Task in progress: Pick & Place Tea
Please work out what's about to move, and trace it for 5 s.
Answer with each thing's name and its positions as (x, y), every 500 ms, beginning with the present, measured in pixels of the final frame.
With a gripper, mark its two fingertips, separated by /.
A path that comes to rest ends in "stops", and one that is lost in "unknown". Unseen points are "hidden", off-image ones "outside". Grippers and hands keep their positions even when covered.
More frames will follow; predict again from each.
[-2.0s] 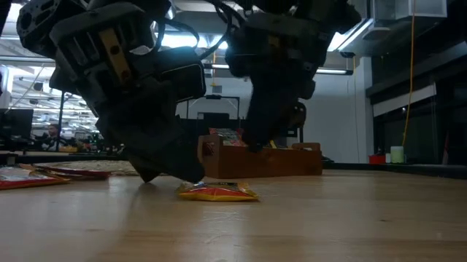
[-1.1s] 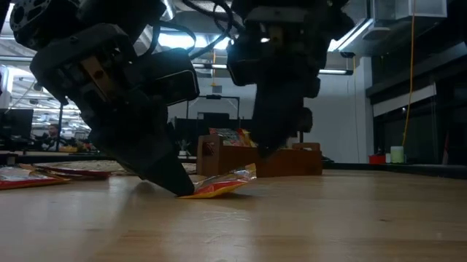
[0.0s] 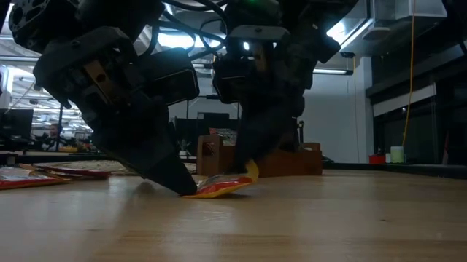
yellow-orange tea packet: (222, 183) (243, 180) (265, 156) (277, 116) (289, 127) (291, 135) (290, 149) stops
yellow-orange tea packet: (20, 178) (20, 178) (20, 178) (20, 178) (20, 178) (20, 178) (20, 178) (20, 178) (20, 178) (33, 187) (152, 189)
robot's left gripper: (180, 215)/(180, 215) (183, 210)/(183, 209) (168, 182)/(167, 182) (170, 183)/(170, 182) (184, 180)/(184, 180) (185, 181)/(184, 181) (187, 178)/(187, 177) (172, 156)/(171, 155) (74, 126)/(74, 126) (0, 206)/(0, 206) (151, 207)/(151, 207)
robot's right gripper: (237, 164)/(240, 168) (251, 176)/(251, 176) (266, 134)/(266, 134) (278, 92)/(278, 92) (291, 108)/(291, 108) (288, 115)/(288, 115) (288, 115)/(288, 115) (290, 92)/(288, 95) (296, 95)/(291, 103) (293, 93)/(288, 102) (269, 69)/(265, 81)

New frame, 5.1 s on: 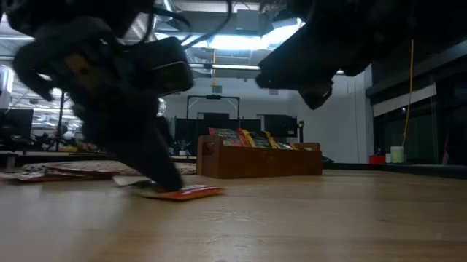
yellow-orange tea packet: (169, 189) (179, 188) (188, 187) (177, 183) (174, 181) (170, 180) (165, 179) (162, 175) (151, 177) (170, 157) (179, 147)
red strawberry tea packet: (82, 173) (82, 173) (82, 173) (82, 173) (82, 173) (82, 173) (83, 174) (94, 173) (97, 174) (102, 175) (103, 175)
robot's left gripper: (166, 207)/(166, 207) (195, 187)/(195, 187) (189, 153)/(188, 153) (180, 143)/(180, 143) (128, 168)/(128, 168) (129, 181)/(140, 169) (127, 181)/(141, 159) (146, 169)/(151, 158) (130, 175)/(130, 175) (152, 153)/(152, 153) (169, 125)/(169, 125)
robot's right gripper: (262, 72)/(259, 83) (236, 165)/(237, 167) (235, 178)/(235, 178) (215, 206)/(215, 206) (218, 217)/(218, 217) (217, 216)/(218, 216) (215, 214)/(215, 214) (215, 214)/(215, 214) (197, 128)/(198, 131) (183, 81)/(188, 100) (187, 96)/(192, 111)

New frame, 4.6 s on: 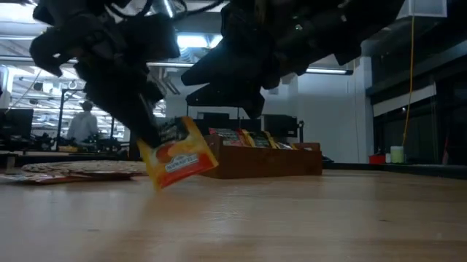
yellow-orange tea packet: (176, 152) (180, 146) (184, 140) (188, 137) (255, 114) (289, 109) (292, 125) (293, 141) (291, 148) stops
robot's left gripper: (157, 145)/(157, 145) (169, 125)/(169, 125) (169, 124)/(169, 124) (173, 123)/(172, 123) (175, 123)/(171, 122) (177, 122)/(172, 121) (178, 121)/(174, 120) (183, 118)/(180, 117) (184, 118)/(181, 117) (129, 135)/(125, 135) (110, 166)/(110, 166)
robot's right gripper: (183, 83)/(188, 102) (188, 99)/(193, 113) (189, 100)/(192, 111) (191, 104)/(191, 105) (247, 90)/(247, 90) (285, 89)/(285, 89) (287, 118)/(287, 118) (289, 123)/(290, 124) (287, 121)/(289, 122) (285, 107)/(286, 112) (294, 94)/(293, 101)

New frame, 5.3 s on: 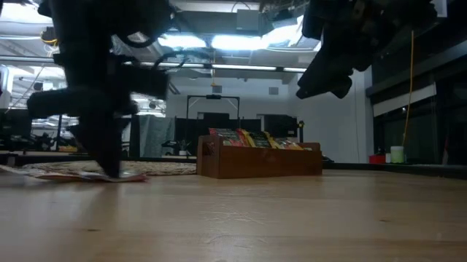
red strawberry tea packet: (109, 177) (217, 189) (227, 189) (237, 189) (242, 189) (241, 189) (237, 189) (234, 189) (218, 185) (193, 177) (185, 166)
robot's left gripper: (107, 184)/(107, 184) (202, 206)/(202, 206) (258, 155)/(258, 155) (203, 156)/(203, 155) (193, 162)/(198, 158) (202, 173)/(210, 163) (202, 194)/(208, 189) (196, 198)/(199, 195) (195, 198)/(195, 198) (174, 169)/(174, 169) (176, 145)/(176, 145)
robot's right gripper: (300, 88)/(299, 97) (318, 67)/(315, 80) (286, 88)/(286, 97) (270, 166)/(270, 166) (266, 198)/(266, 199) (267, 200)/(267, 200) (262, 197)/(262, 197) (252, 187)/(252, 188) (241, 193)/(242, 194) (244, 183)/(245, 185) (213, 144)/(217, 153)

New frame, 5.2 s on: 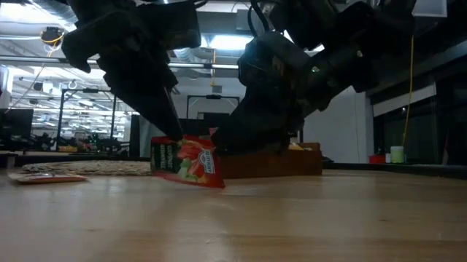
red strawberry tea packet: (187, 161) (189, 157) (201, 158) (218, 139) (236, 78) (242, 51) (240, 47) (238, 43) (237, 44) (237, 45) (236, 53)
robot's left gripper: (180, 137)/(180, 137) (179, 130)/(179, 130) (185, 128)/(185, 128) (176, 102)/(176, 102) (198, 78)/(200, 69) (219, 53)/(218, 38) (223, 44)/(221, 30) (222, 45)/(219, 31) (221, 41)/(218, 28) (222, 46)/(221, 40) (225, 56)/(225, 56)
robot's right gripper: (212, 142)/(217, 153) (211, 139)/(215, 150) (210, 135)/(210, 136) (247, 130)/(247, 131) (269, 62)/(269, 63) (254, 35)/(254, 35) (252, 43)/(252, 44) (253, 49)/(253, 50) (253, 53)/(253, 53) (251, 42)/(251, 42) (251, 40)/(250, 44)

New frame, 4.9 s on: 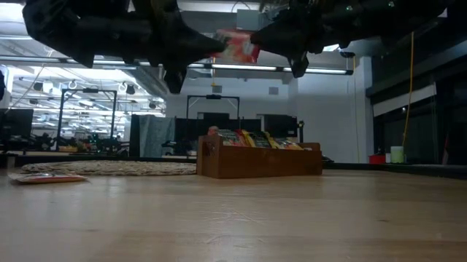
red strawberry tea packet: (236, 46) (234, 81) (231, 113) (232, 126) (234, 131) (234, 136) (234, 136) (231, 129) (225, 118) (224, 124) (223, 134)
robot's left gripper: (222, 47)/(222, 46) (225, 78)/(225, 78) (221, 108)/(221, 108) (225, 118)/(225, 118) (227, 121)/(227, 120) (216, 126)/(219, 123) (217, 126)/(219, 124) (213, 110)/(213, 110) (212, 94)/(212, 94) (208, 107)/(209, 107) (209, 112)/(209, 111)
robot's right gripper: (250, 40)/(250, 43) (280, 77)/(281, 86) (307, 87)/(308, 94) (310, 93)/(311, 99) (316, 99)/(317, 105) (325, 124)/(326, 129) (315, 110)/(315, 116) (314, 108)/(315, 114) (312, 105)/(313, 112) stops

